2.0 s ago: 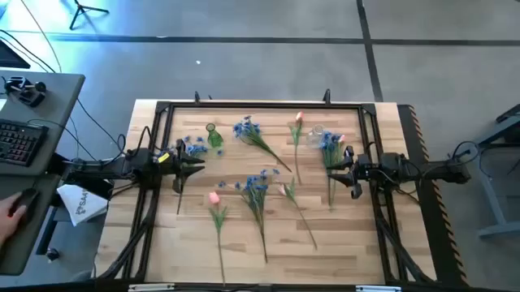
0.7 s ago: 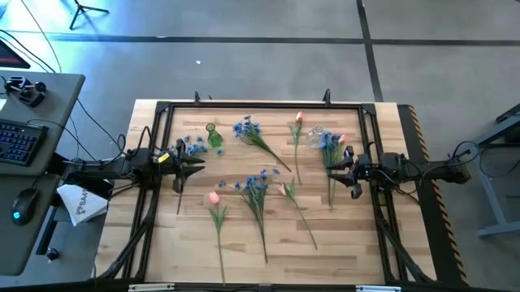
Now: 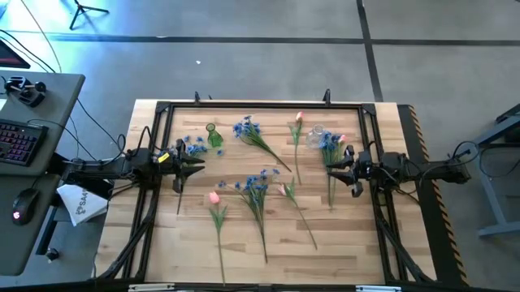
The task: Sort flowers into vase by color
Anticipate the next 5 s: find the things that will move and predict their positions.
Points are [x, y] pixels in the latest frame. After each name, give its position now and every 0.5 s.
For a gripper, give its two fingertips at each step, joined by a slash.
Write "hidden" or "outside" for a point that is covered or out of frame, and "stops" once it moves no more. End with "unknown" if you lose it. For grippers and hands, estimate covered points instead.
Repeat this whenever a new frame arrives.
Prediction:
compact blue flower bunch: [329, 157] [329, 157] [329, 157] [329, 157] [329, 157] [323, 174] [325, 185] [325, 186] [313, 159] [321, 116] [322, 103]
robot's right gripper: [328, 172]/[327, 166] [341, 162]/[339, 156] [330, 169]/[334, 167] [327, 174]/[333, 172] [326, 179]/[332, 176] [332, 196]/[332, 196] [334, 205]/[340, 203] [335, 203]/[336, 202] [305, 173]/[305, 173] [315, 117]/[315, 117] [311, 115]/[313, 114]

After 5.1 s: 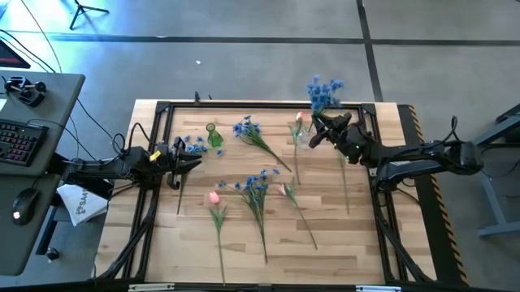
spreading blue flower bunch: [190, 162] [190, 162] [190, 162] [190, 162] [190, 162] [190, 162] [193, 165] [198, 170] [236, 176] [259, 188] [260, 188]
robot's left gripper: [202, 158]/[202, 162] [202, 153]/[203, 156] [206, 149]/[206, 152] [208, 165]/[208, 165] [186, 179]/[187, 180] [177, 173]/[185, 177] [183, 179]/[183, 179] [186, 181]/[186, 181] [231, 186]/[231, 186] [262, 192]/[262, 192] [262, 191]/[262, 191]
robot's right gripper: [311, 117]/[315, 114] [317, 123]/[327, 116] [325, 137]/[334, 130] [298, 186]/[302, 176] [292, 194]/[297, 183] [291, 194]/[296, 183] [291, 194]/[296, 183] [292, 194]/[296, 183] [287, 200]/[289, 188] [261, 207]/[262, 193] [255, 196]/[257, 190]

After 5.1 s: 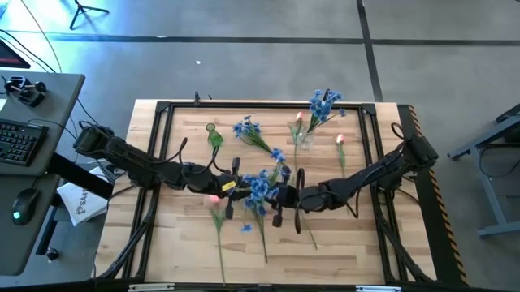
spreading blue flower bunch: [260, 187] [299, 159] [323, 131] [318, 114] [312, 118] [305, 128] [305, 130] [322, 125] [325, 125] [329, 126] [330, 126]
robot's left gripper: [262, 190]/[262, 190] [244, 171]/[245, 178] [229, 160]/[232, 166] stops
robot's right gripper: [256, 194]/[257, 191] [293, 165]/[293, 165] [316, 119]/[317, 119] [310, 119]/[310, 119] [306, 127]/[308, 125] [309, 137]/[317, 131] [307, 159]/[313, 151] [311, 128]/[320, 122] [326, 128]/[337, 122] [340, 128]/[351, 123] [335, 145]/[344, 138]

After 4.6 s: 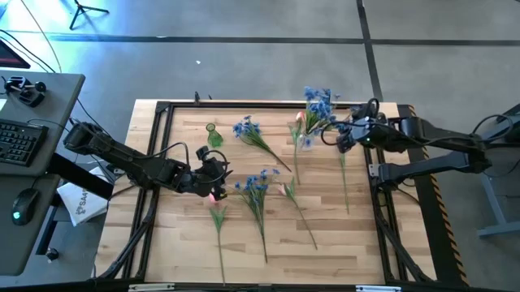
spreading blue flower bunch: [330, 126] [330, 126] [329, 128] [327, 131] [327, 131] [329, 123] [332, 119] stops
robot's right gripper: [340, 131]/[350, 125] [338, 137]/[347, 131] [339, 153]/[347, 146] [321, 166]/[327, 159] [317, 137]/[323, 133] [326, 119]/[329, 117] [340, 118]/[350, 113] [332, 130]/[338, 125] [337, 121]/[350, 112] [342, 111]/[354, 103] [332, 156]/[333, 153]

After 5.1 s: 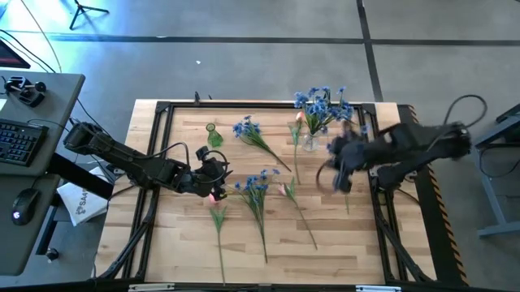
pink tulip: [218, 225] [218, 225] [218, 225] [218, 225] [218, 225] [218, 225] [218, 225] [218, 225] [218, 225] [215, 217] [212, 205]
robot's left gripper: [229, 164]/[232, 170] [228, 166]/[230, 172] [229, 168]/[232, 174] [230, 168]/[232, 174] [230, 168]/[232, 174] [207, 166]/[210, 172] [206, 206]/[208, 211] [211, 221]/[217, 227] [217, 225]/[223, 229] [213, 215]/[216, 218] [203, 196]/[207, 200]
robot's right gripper: [327, 167]/[328, 165] [333, 187]/[333, 187] [321, 156]/[321, 156] [325, 129]/[325, 128] [328, 131]/[328, 131] [331, 159]/[331, 159] [301, 183]/[301, 183] stops

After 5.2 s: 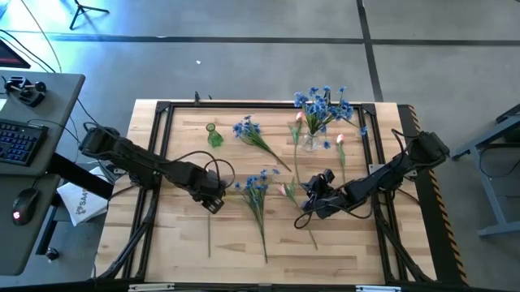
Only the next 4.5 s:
pink tulip: [210, 201] [209, 191] [208, 181] [207, 174] [207, 177] [207, 179] [222, 176] [216, 125] [205, 94] [202, 92]
robot's left gripper: [204, 197]/[210, 202] [204, 200]/[206, 203] [206, 186]/[206, 186] [204, 181]/[204, 181] [198, 182]/[202, 186] [198, 187]/[201, 189] [213, 186]/[213, 186] [233, 133]/[233, 134] [207, 101]/[207, 101] [206, 104]/[206, 104]
robot's right gripper: [301, 185]/[301, 185] [301, 185]/[301, 185] [301, 185]/[301, 185] [301, 185]/[301, 185] [300, 183]/[300, 183] [300, 180]/[300, 180] [298, 180]/[298, 180] [292, 178]/[292, 178] [291, 174]/[291, 174] [290, 174]/[290, 174]

